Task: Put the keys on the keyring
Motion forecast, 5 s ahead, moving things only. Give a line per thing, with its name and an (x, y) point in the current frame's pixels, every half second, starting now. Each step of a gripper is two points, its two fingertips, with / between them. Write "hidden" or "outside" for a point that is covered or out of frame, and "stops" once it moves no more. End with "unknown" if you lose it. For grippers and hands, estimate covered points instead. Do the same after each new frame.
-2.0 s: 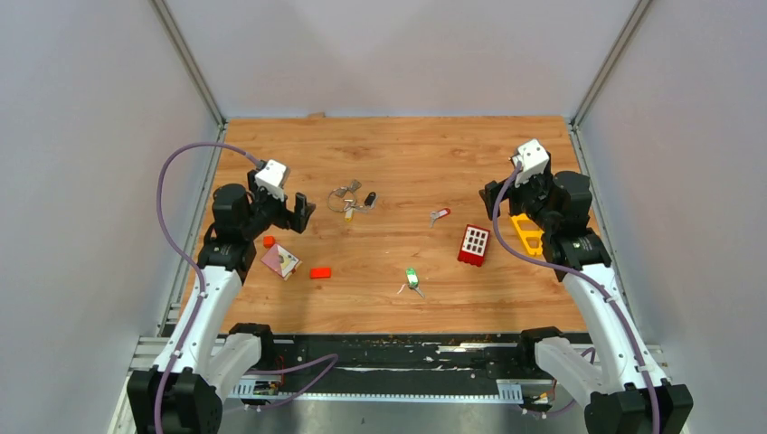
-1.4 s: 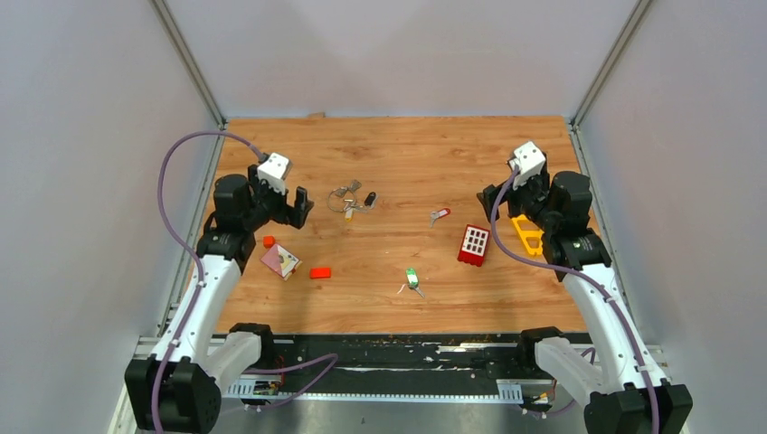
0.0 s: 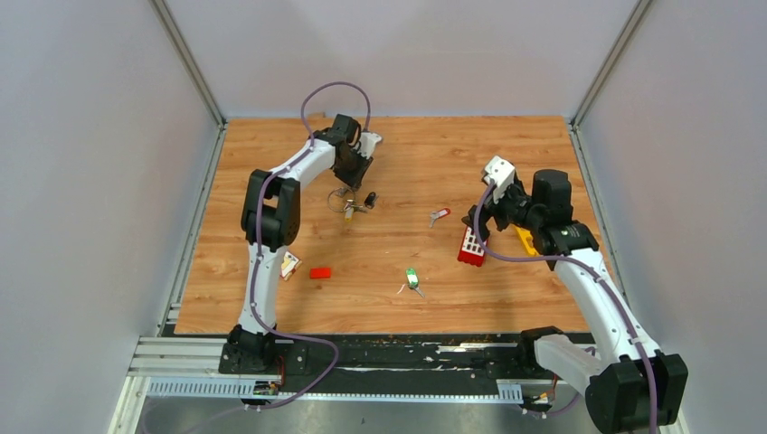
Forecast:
metal keyring with keys: (350, 199) (349, 223) (345, 247) stops
robot's left gripper: (355, 185)/(358, 188) (360, 213)/(360, 214) (354, 225)/(360, 233) (361, 231)/(365, 237) (359, 233)/(360, 235) (359, 237)/(360, 239) (362, 236)/(362, 236) (359, 222)/(361, 224) (354, 222)/(356, 225) (352, 228)/(355, 231) (353, 229)/(355, 231)
robot's right gripper: (462, 219)/(486, 191) (460, 224)/(482, 195) (454, 230)/(474, 201) (450, 235)/(469, 205) stops

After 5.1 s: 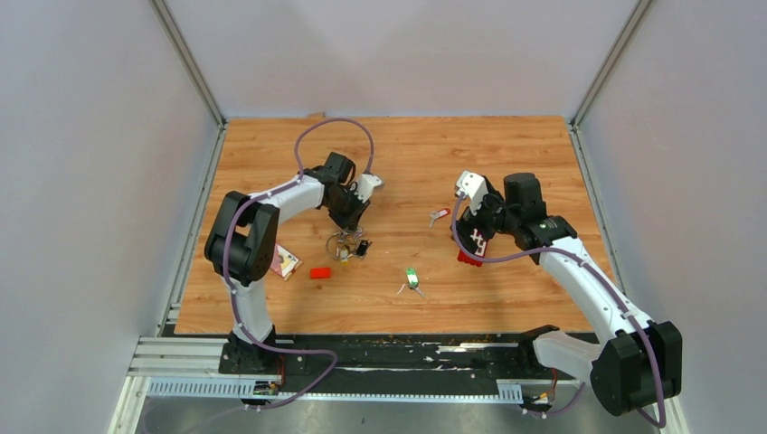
metal keyring with keys: (348, 245) (348, 245) (347, 245) (353, 241) (369, 247) (390, 262) (389, 255) (386, 250) (387, 251) (391, 257) (393, 256)
robot's left gripper: (354, 228)/(356, 229) (355, 229)/(356, 230) (358, 230)/(358, 230) (357, 218)/(357, 218) (379, 214)/(379, 214) (393, 232)/(393, 232) (395, 231)/(395, 231) (397, 232)/(397, 232) (397, 232)/(397, 232) (396, 233)/(396, 233) (397, 236)/(397, 240)
robot's right gripper: (451, 237)/(470, 207) (451, 238)/(470, 208) (451, 239)/(469, 209) (445, 234)/(463, 204) (423, 215)/(432, 189) (403, 228)/(405, 210) (398, 234)/(399, 220) (396, 233)/(397, 226) (396, 231)/(397, 229) stops

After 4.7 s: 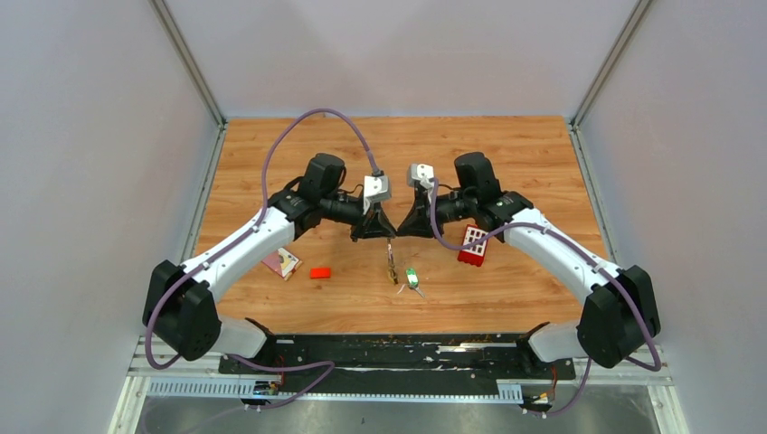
metal keyring with keys: (392, 260) (393, 254) (394, 255) (394, 255) (394, 257) (394, 258) (394, 252) (396, 247) (401, 248) stops
robot's right gripper: (397, 232)/(397, 231) (399, 233)/(399, 232) (400, 235)/(400, 234) (400, 235)/(400, 233) (400, 235)/(400, 234) (400, 236)/(400, 235) (401, 237)/(401, 230) (412, 227)/(413, 215) (414, 234)/(414, 223) (407, 230)/(406, 220) (404, 229)/(404, 223)

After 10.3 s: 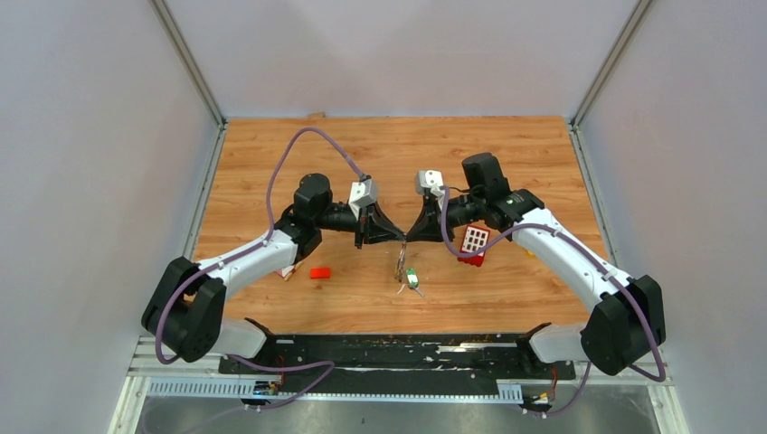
metal keyring with keys: (400, 261) (401, 260) (400, 261) (402, 259) (401, 260) (397, 254) (391, 232) (375, 229) stops
robot's left gripper: (405, 237)/(405, 237) (405, 238)/(405, 238) (405, 239)/(405, 239) (405, 239)/(405, 239) (405, 237)/(405, 237) (402, 239)/(402, 239) (390, 208)/(390, 208) (373, 201)/(373, 201) stops
robot's right gripper: (406, 238)/(406, 237) (406, 238)/(406, 237) (407, 239)/(406, 238) (407, 238)/(407, 237) (407, 238)/(407, 236) (413, 235)/(413, 225) (420, 232)/(421, 218) (418, 276)/(416, 264) (413, 287)/(411, 276) (412, 290)/(410, 279) (410, 284)/(408, 278)

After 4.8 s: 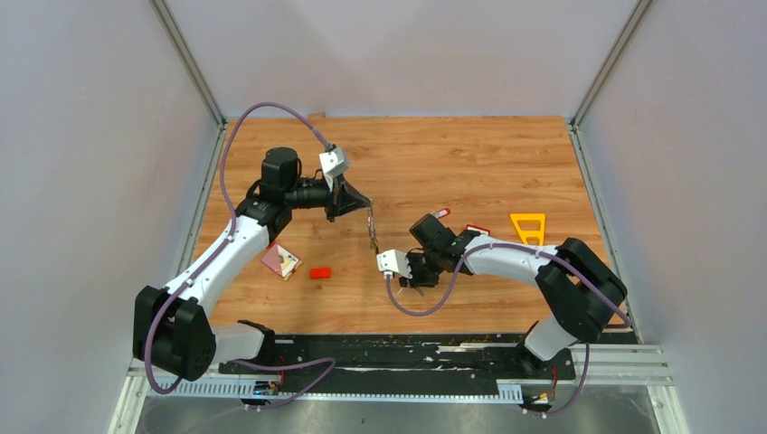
key with green tag: (413, 282) (413, 281) (412, 273) (411, 259) (413, 249) hidden hidden hidden hidden hidden hidden
robot's right gripper: (410, 286)/(409, 279) (409, 281)/(409, 279) (409, 275)/(408, 274) (408, 259)/(408, 258) (408, 250)/(408, 249) (427, 273)/(427, 272) (417, 284)/(417, 283) (417, 282)/(416, 279) (416, 281)/(415, 276) stops

